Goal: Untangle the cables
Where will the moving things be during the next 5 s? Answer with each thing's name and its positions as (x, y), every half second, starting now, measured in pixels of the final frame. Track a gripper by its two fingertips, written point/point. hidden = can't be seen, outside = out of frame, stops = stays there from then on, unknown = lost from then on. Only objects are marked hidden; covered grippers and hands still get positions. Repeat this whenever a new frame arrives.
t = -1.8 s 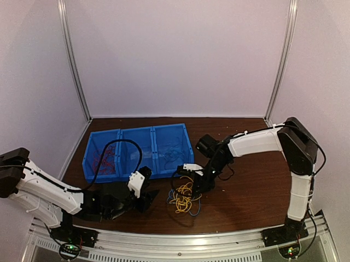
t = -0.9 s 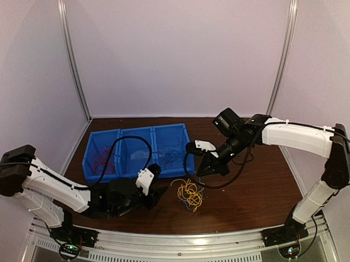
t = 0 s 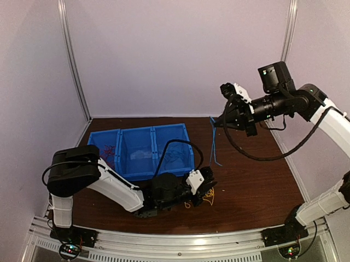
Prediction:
blue cable: (213, 143) (231, 78) (240, 103) (218, 111) (195, 109) (178, 115) (172, 135) (171, 150) (172, 155) stops
long yellow cable: (204, 196) (199, 201) (198, 200) stops
short yellow cable: (199, 200) (191, 212) stops
robot's left gripper: (214, 179)/(216, 183) (211, 187)/(213, 189) (206, 184)/(211, 192) (196, 167)/(205, 179) (149, 175)/(161, 182) (129, 176)/(142, 179) (126, 177)/(139, 181) (127, 181)/(140, 185) (128, 180)/(141, 184) (128, 180)/(141, 184) (134, 180)/(147, 185)
robot's right gripper: (215, 124)/(215, 124) (253, 51)/(253, 51) (245, 59)/(245, 59) (231, 76)/(231, 76) (214, 78)/(214, 78) (191, 84)/(191, 84) (182, 108)/(182, 108) (169, 131)/(169, 131) (174, 138)/(174, 138) (173, 146)/(175, 142) (192, 135)/(197, 127)

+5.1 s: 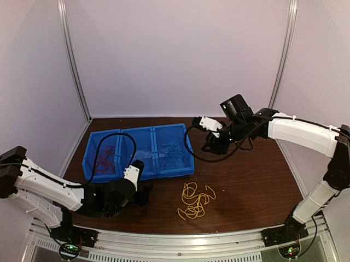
long yellow cable: (196, 199) (196, 199) (196, 199) (197, 198) (199, 193) (204, 186) (216, 146) (246, 111) (233, 135) (232, 131) (239, 131)
short yellow cable: (191, 211) (191, 211) (191, 211) (191, 211) (191, 211) (193, 211) (204, 196) (246, 155) (221, 188) (220, 173) (234, 177)
robot's left gripper: (140, 179)/(153, 185) (158, 183)/(170, 190) (157, 183)/(168, 189) (156, 182)/(168, 189) (176, 167)/(190, 183) (213, 166)/(218, 175) (217, 183)/(217, 183) (206, 192)/(206, 193) (193, 167)/(202, 178) (225, 145)/(236, 153) (225, 170)/(230, 175)
robot's right gripper: (203, 150)/(207, 140) (218, 188)/(219, 177) (209, 191)/(210, 182) (205, 188)/(205, 188) (204, 159)/(204, 159) (206, 141)/(206, 141) (226, 78)/(226, 78) (258, 32)/(258, 32) (249, 49)/(249, 49) (245, 58)/(245, 58) (249, 51)/(249, 51)

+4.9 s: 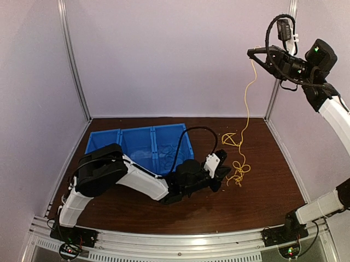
long yellow cable: (241, 130) (230, 136) (236, 134) (240, 131) (231, 125) (230, 119) (221, 134) (212, 157) (203, 180) (200, 185) (200, 186)
short yellow cable: (237, 174) (220, 187) (228, 176) (219, 180) (191, 193) (168, 201) (164, 203) (169, 202) (174, 201) stops
robot's left gripper: (229, 169)/(231, 170) (218, 166)/(225, 176) (229, 147)/(237, 152) (226, 163)/(227, 163) (187, 187)/(187, 187) (163, 188)/(163, 188) (154, 193)/(154, 193) (171, 181)/(171, 182) (180, 190)/(180, 190) stops
robot's right gripper: (248, 52)/(248, 52) (248, 55)/(248, 55) (248, 56)/(248, 56) (258, 42)/(258, 42) (287, 12)/(287, 12) (311, 6)/(311, 5) (309, 20)/(309, 20) (269, 128)/(273, 120) (242, 169)/(240, 158) (217, 186)/(214, 176) (209, 189)/(206, 178)

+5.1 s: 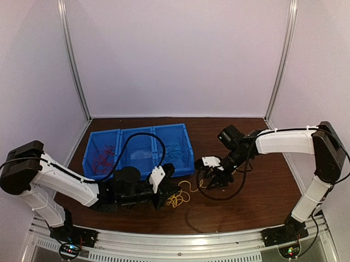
long yellow cable: (200, 186) (200, 184) (197, 177) (197, 157) (202, 137) (198, 139) (201, 138) (205, 134) (209, 128) (218, 115) (231, 100)
short yellow cable: (175, 200) (175, 201) (179, 199) (190, 189) (195, 180) (186, 182) (194, 176) (194, 175) (193, 176) (187, 170) (173, 172)
robot's left gripper: (180, 187)/(180, 188) (180, 187)/(180, 188) (179, 196)/(180, 196) (192, 178)/(192, 178) (178, 196)/(182, 202) (177, 183)/(184, 191) (184, 182)/(184, 182) (179, 176)/(185, 182) (187, 177)/(188, 177) (176, 188)/(176, 188) (159, 193)/(159, 193)
robot's right gripper: (207, 189)/(204, 178) (201, 182)/(201, 182) (198, 155)/(198, 155) (204, 113)/(204, 113) (210, 90)/(210, 89) (209, 93)/(209, 93) (209, 93)/(209, 93) (210, 92)/(210, 91) (211, 90)/(211, 90) (248, 42)/(248, 41) (258, 34)/(258, 34)

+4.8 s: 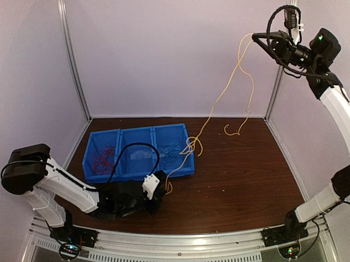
long yellow cable: (226, 103) (242, 94) (263, 80) (249, 99) (229, 123) (211, 156) (214, 160) (214, 160) (211, 141) (194, 105) (163, 83)
short yellow cable: (178, 166) (161, 184) (162, 191) (164, 196) stops
robot's left gripper: (166, 191)/(166, 191) (145, 203)/(146, 203) (143, 204)/(143, 204) (143, 194)/(153, 202) (152, 160)/(165, 170) (186, 130)/(197, 141) (213, 129)/(219, 136) (218, 138)/(219, 138) (218, 110)/(218, 110) (200, 49)/(200, 50) (154, 22)/(154, 22)
robot's right gripper: (253, 36)/(253, 36) (287, 14)/(287, 14) (291, 18)/(291, 18) (277, 42)/(277, 42) (243, 81)/(242, 81) (226, 109)/(226, 109) (223, 123)/(223, 123) (224, 123)/(224, 123) (255, 117)/(254, 107) (253, 142)/(255, 134) (253, 143)/(256, 135)

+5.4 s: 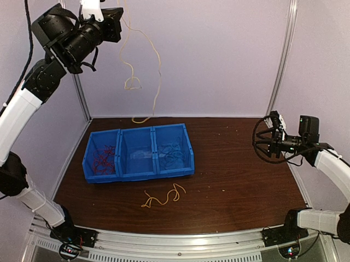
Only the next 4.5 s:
long yellow cable: (141, 67) (98, 80) (140, 105) (138, 133) (136, 156) (137, 161) stops
robot's left gripper: (123, 11)/(123, 11) (116, 17)/(116, 17) (123, 67)/(123, 67) (130, 106)/(130, 106) (140, 140)/(140, 140) (133, 140)/(146, 142) (134, 143)/(142, 147) (134, 179)/(142, 184) (136, 196)/(143, 200) (143, 201)/(148, 205)
robot's right gripper: (253, 143)/(256, 134) (254, 143)/(258, 134) (254, 143)/(258, 134) (254, 143)/(258, 134) (254, 145)/(258, 135) (254, 146)/(258, 136) (250, 150)/(253, 142) (209, 179)/(208, 171) (189, 193)/(188, 186) (176, 190)/(176, 181)

